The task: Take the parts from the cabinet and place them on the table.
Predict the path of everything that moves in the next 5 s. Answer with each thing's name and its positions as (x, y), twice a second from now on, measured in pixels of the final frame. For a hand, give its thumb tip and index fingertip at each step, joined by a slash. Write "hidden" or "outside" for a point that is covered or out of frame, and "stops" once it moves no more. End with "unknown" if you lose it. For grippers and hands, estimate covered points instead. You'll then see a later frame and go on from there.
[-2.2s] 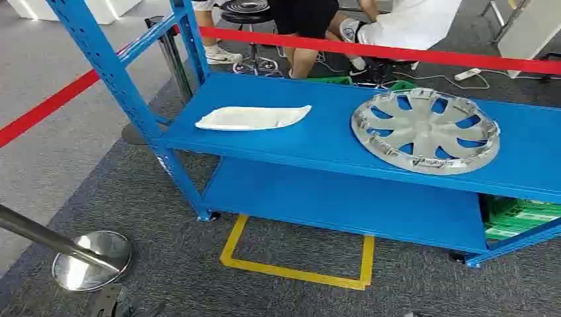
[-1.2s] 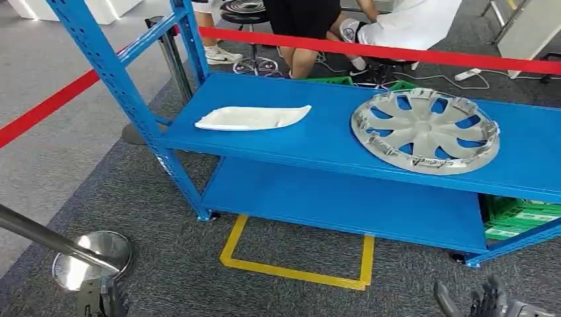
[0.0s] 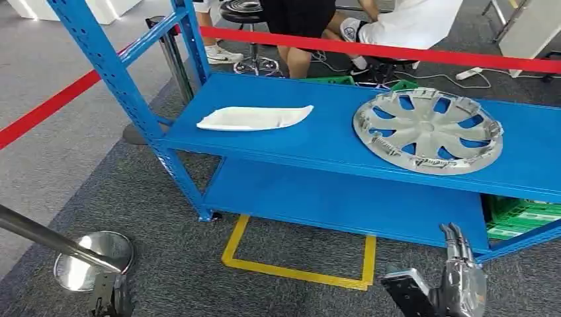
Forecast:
grey plastic hubcap: (429, 131) (423, 136) (424, 146) (438, 169) (446, 186) (452, 202) (455, 208) stops
left robot hand: (133, 308)/(124, 280) (139, 307)/(133, 277) (144, 307)/(139, 274) (143, 305)/(141, 274) (144, 304)/(142, 274) (146, 303)/(144, 274) (148, 303)/(146, 274) (151, 302)/(149, 275) (152, 302)/(152, 276) stops
right robot hand: (419, 280)/(443, 225) (396, 285)/(420, 231) (380, 289)/(401, 236) (377, 295)/(399, 243) (390, 300)/(406, 247) (406, 305)/(415, 249) (420, 307)/(429, 252) (428, 304)/(446, 250) (434, 302)/(457, 247) (442, 300)/(464, 245) (446, 298)/(461, 245)

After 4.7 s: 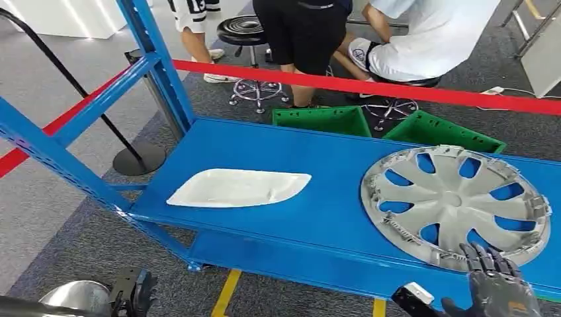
grey plastic hubcap: (455, 208) (455, 208) (455, 208) (454, 208) (454, 207) (454, 205) (450, 201) (452, 207) (455, 213) (447, 226) (447, 230)
right robot hand: (444, 300)/(462, 244) (447, 298)/(460, 245) (447, 298)/(460, 246) (446, 285)/(451, 234) (445, 272)/(442, 222) (447, 268)/(442, 219) (443, 264)/(437, 238) (442, 265)/(438, 240) (441, 267)/(439, 242) (445, 284)/(442, 257) (452, 288)/(447, 260)

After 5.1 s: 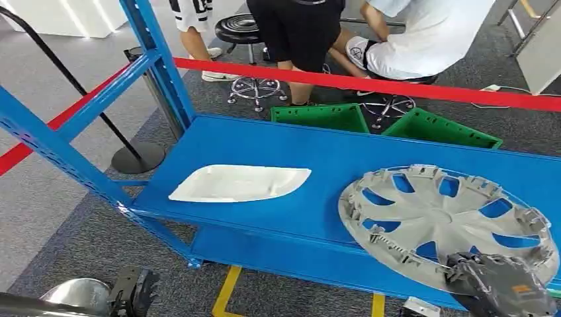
grey plastic hubcap: (448, 229) (449, 232) (448, 225) (445, 217) (443, 208) (442, 211) (445, 215) (465, 219) (483, 222) (498, 222) (521, 223)
left robot hand: (155, 301)/(155, 276) (157, 301)/(156, 276) (165, 300)/(157, 277) (176, 298)/(158, 278) (187, 297)/(160, 279) (187, 298)/(157, 279) (189, 300)/(158, 278) (199, 300)/(173, 275) (209, 300)/(186, 273) (217, 298)/(195, 271) (228, 298)/(206, 271)
right robot hand: (453, 287)/(448, 258) (452, 287)/(446, 258) (444, 287)/(449, 258) (436, 288)/(452, 259) (427, 288)/(456, 259) (425, 292)/(460, 263) (426, 297)/(467, 268) (436, 303)/(481, 279) (447, 306)/(496, 289) (457, 305)/(514, 297) (472, 306)/(534, 306)

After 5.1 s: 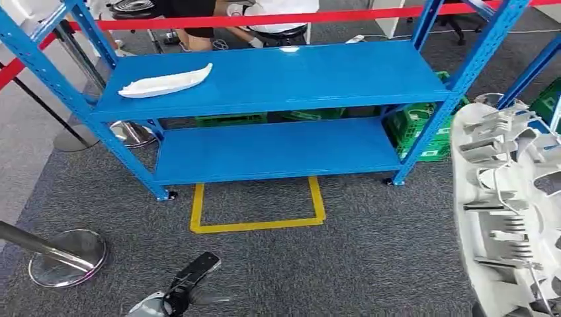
grey plastic hubcap: (526, 223) (529, 224) (543, 225) (539, 223) (539, 222) (542, 221) (544, 219) (548, 220) (550, 220) (546, 223) (548, 233)
left robot hand: (231, 299)/(209, 271) (228, 299)/(206, 271) (229, 303)/(207, 274) (230, 304)/(208, 275) (234, 304)/(210, 275) (237, 304)/(213, 276) (241, 305)/(216, 276) (243, 305)/(218, 277) (246, 306)/(220, 278) (241, 305)/(218, 277) (238, 303)/(216, 275)
right robot hand: (475, 307)/(538, 308) (476, 302)/(541, 310) (486, 301)/(553, 312) (486, 301)/(551, 312) (488, 304)/(551, 312) (493, 308)/(553, 313) (498, 311)/(556, 313) outside outside outside outside

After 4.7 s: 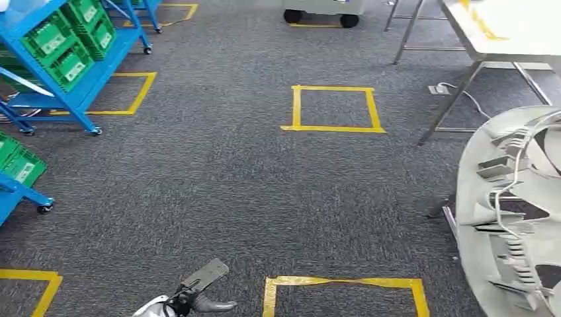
grey plastic hubcap: (543, 226) (550, 238) (553, 244) (555, 247) (553, 250) (548, 251) (542, 251) (534, 249) (527, 245) (528, 248) (527, 255)
left robot hand: (237, 304)/(215, 276) (239, 303)/(217, 274) (235, 303)/(214, 274) (234, 303)/(212, 274) (233, 302)/(212, 274) (232, 302)/(212, 273) (231, 303)/(211, 274) (230, 303)/(209, 274) (228, 302)/(206, 274) (224, 303)/(202, 276) (221, 304)/(198, 278)

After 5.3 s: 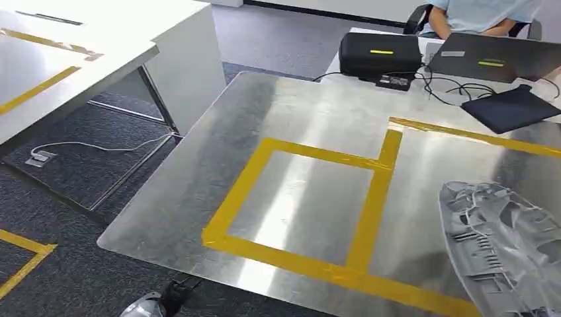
grey plastic hubcap: (515, 264) (524, 291) (540, 293) (547, 291) (516, 277) (484, 268) (474, 264) (477, 267) (478, 276) (479, 285) (479, 285)
right robot hand: outside outside outside outside (495, 316)/(503, 297) (452, 311)/(456, 287) (447, 313)/(450, 290) (449, 315)/(453, 299) (451, 316)/(458, 310) outside (440, 316)/(451, 307)

